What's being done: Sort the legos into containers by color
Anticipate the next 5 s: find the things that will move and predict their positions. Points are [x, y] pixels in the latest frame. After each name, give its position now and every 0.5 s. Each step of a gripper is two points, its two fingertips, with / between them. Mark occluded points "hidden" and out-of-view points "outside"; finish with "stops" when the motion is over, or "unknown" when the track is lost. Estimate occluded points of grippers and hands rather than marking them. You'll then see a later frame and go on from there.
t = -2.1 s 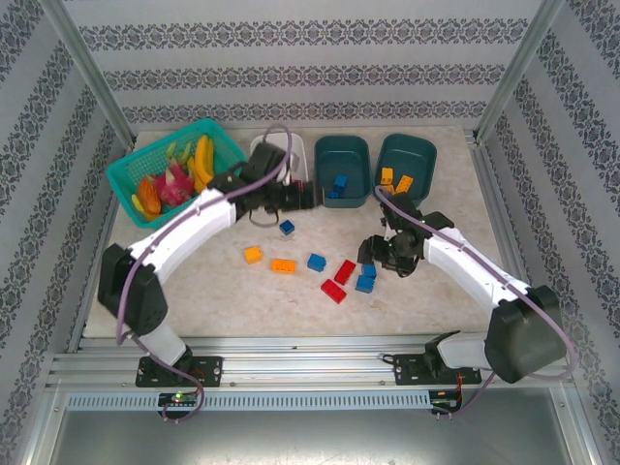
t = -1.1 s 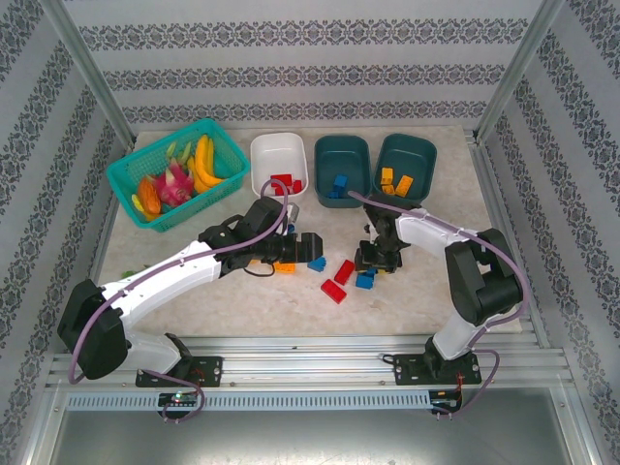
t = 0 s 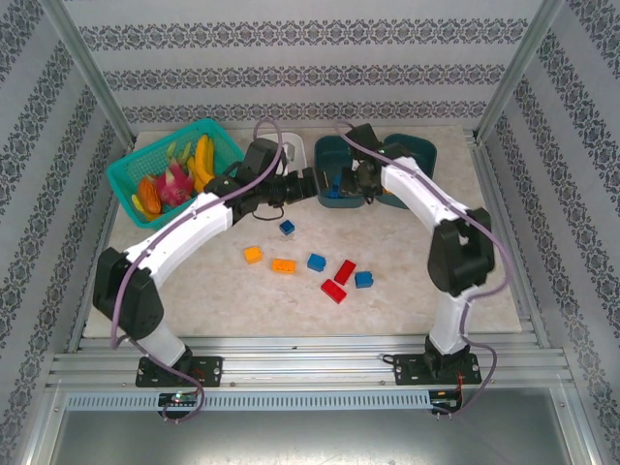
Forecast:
long red lego brick: [333, 291] [333, 291] [333, 291] [333, 291] [333, 291] [333, 291] [329, 292] [319, 279] [287, 206] [274, 169] hidden
left gripper: [327, 190]/[323, 170] [323, 177]/[318, 157] [324, 218]/[324, 198] [326, 273]/[332, 253] [323, 288]/[341, 271] [320, 303]/[351, 289] [318, 301]/[343, 292] [311, 284]/[331, 279] [280, 209]/[299, 204] [268, 173]/[285, 168] [269, 170]/[286, 166]
right gripper: [342, 193]/[360, 195] [342, 190]/[361, 192] [350, 211]/[361, 221] [360, 238]/[361, 257] [369, 259]/[370, 279] [377, 279]/[378, 301] [377, 280]/[378, 302] [371, 267]/[375, 290] [341, 202]/[358, 225] [322, 164]/[347, 188] [319, 160]/[346, 185]

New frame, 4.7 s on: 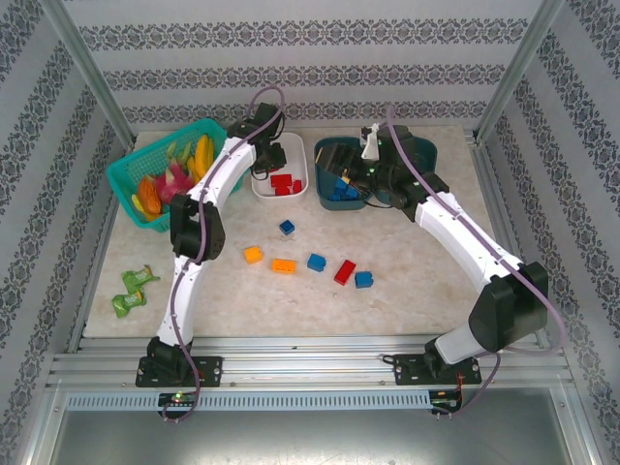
small orange lego brick: [253, 254] [253, 254] [253, 254] [253, 254] [253, 254] [253, 255] hidden hidden hidden [400, 162] [401, 165]
left gripper: [267, 170]/[284, 165] [270, 171]/[288, 167] [268, 174]/[292, 170] [260, 147]/[276, 132] [223, 241]/[218, 221] [209, 278]/[198, 259] [213, 280]/[202, 260] [250, 228]/[240, 209] [304, 186]/[297, 166] [354, 155]/[350, 134] [337, 171]/[332, 150]
right gripper: [318, 156]/[344, 181] [321, 163]/[347, 187] [321, 163]/[347, 187] [297, 187]/[299, 206] [245, 234]/[254, 250] [237, 257]/[255, 259] [244, 260]/[263, 255] [305, 199]/[321, 203] [356, 169]/[372, 176] [393, 158]/[410, 165] [376, 149]/[386, 160]

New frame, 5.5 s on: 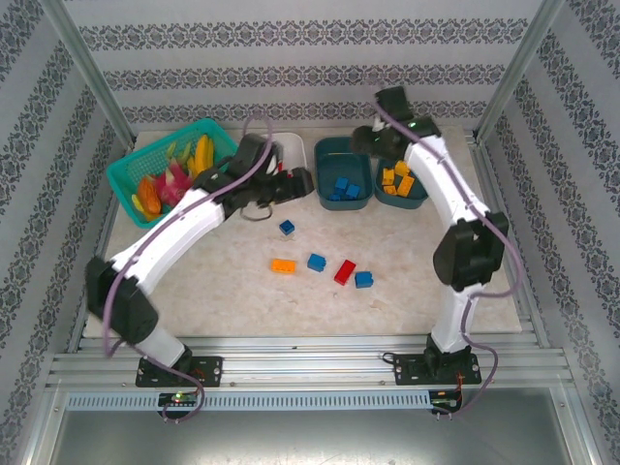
small dark blue lego brick: [287, 228] [287, 228] [287, 228] hidden hidden hidden [333, 177] stops
left gripper: [313, 192]/[308, 171] [270, 235]/[263, 215] [253, 256]/[243, 236] [268, 235]/[259, 215] [283, 213]/[274, 194] [302, 194]/[295, 175] [314, 183]/[309, 164] [309, 193]/[304, 172] [314, 233]/[315, 212] [338, 282]/[347, 263] [348, 291]/[358, 274]
right gripper: [354, 135]/[356, 152] [290, 199]/[303, 206] [275, 232]/[296, 224] [291, 211]/[310, 206] [308, 189]/[324, 188] [319, 179]/[336, 179] [324, 175]/[344, 176] [328, 162]/[343, 171] [347, 187]/[349, 207] [374, 257]/[375, 277] [390, 265]/[389, 284]

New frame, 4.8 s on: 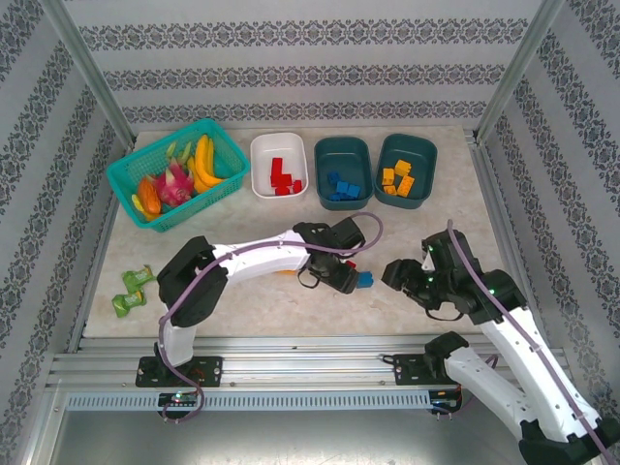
long red lego brick: [345, 272] [348, 271] hidden hidden [300, 163] [294, 164] [295, 166] stops
long orange lego brick: [283, 265] [283, 265] [283, 265] [283, 265] [283, 265] [283, 265] [283, 265] [283, 265] [284, 263] [288, 257] [291, 251]
left gripper: [347, 293]/[357, 274] [349, 289]/[360, 274] [347, 282]/[357, 268] [322, 199]/[325, 183] [299, 170]/[308, 160] [291, 169]/[301, 160] [288, 171]/[304, 162] [269, 159]/[283, 142] [247, 178]/[250, 158] [241, 210]/[239, 191] [234, 242]/[228, 224]
right gripper: [387, 265]/[387, 285] [394, 265]/[393, 284] [394, 256]/[394, 276] [349, 210]/[365, 232] [316, 158]/[337, 178] [314, 156]/[334, 178] [313, 159]/[333, 179] [301, 185]/[317, 205] [280, 223]/[290, 238] [281, 235]/[293, 239] [282, 246]/[296, 239]

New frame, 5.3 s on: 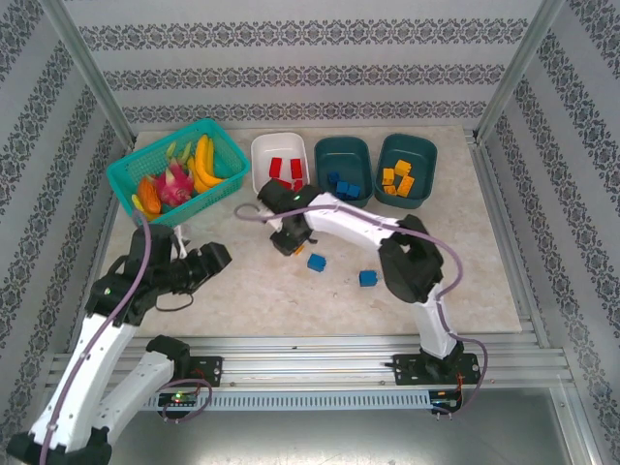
long orange lego brick: [294, 247] hidden hidden [419, 162] [422, 170] stops
left gripper: [231, 262]/[221, 244] [271, 221]/[277, 202] [312, 180]/[332, 160] [325, 178]/[348, 160] [325, 178]/[348, 160] [294, 213]/[303, 195] [263, 249]/[258, 229] [252, 262]/[244, 243] [252, 262]/[243, 244] [274, 231]/[267, 212] [297, 199]/[290, 180]
right gripper: [283, 253]/[297, 239] [344, 207]/[359, 201] [405, 161]/[421, 163] [410, 163]/[426, 164] [409, 165]/[431, 168] [359, 210]/[380, 209] [308, 255]/[330, 250] [304, 267]/[322, 259] [311, 264]/[326, 254] [323, 231]/[339, 224] [334, 197]/[351, 195]

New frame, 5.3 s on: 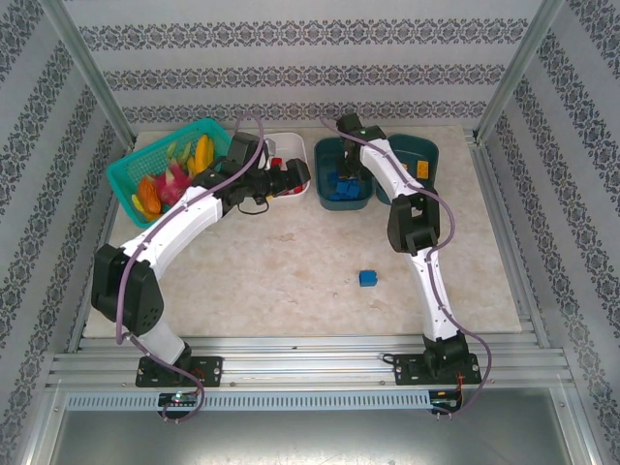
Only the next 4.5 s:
blue lego brick: [368, 278] [368, 278] [368, 278] [368, 278] [368, 278] [365, 267] [351, 210] [340, 165] stops
left gripper: [310, 180]/[304, 161] [303, 191]/[297, 171] [295, 229]/[292, 208] [289, 274]/[288, 252] [291, 274]/[290, 251] [295, 263]/[293, 241] [304, 214]/[300, 194] [313, 174]/[307, 155] [316, 167]/[311, 147] [320, 159]/[315, 140]
right gripper: [341, 176]/[358, 177] [338, 156]/[345, 171] [341, 205]/[359, 217] [348, 281]/[383, 281] [353, 279]/[381, 279] [355, 266]/[377, 266] [341, 208]/[362, 210] [330, 162]/[350, 164] [326, 158]/[350, 163] [323, 155]/[350, 162]

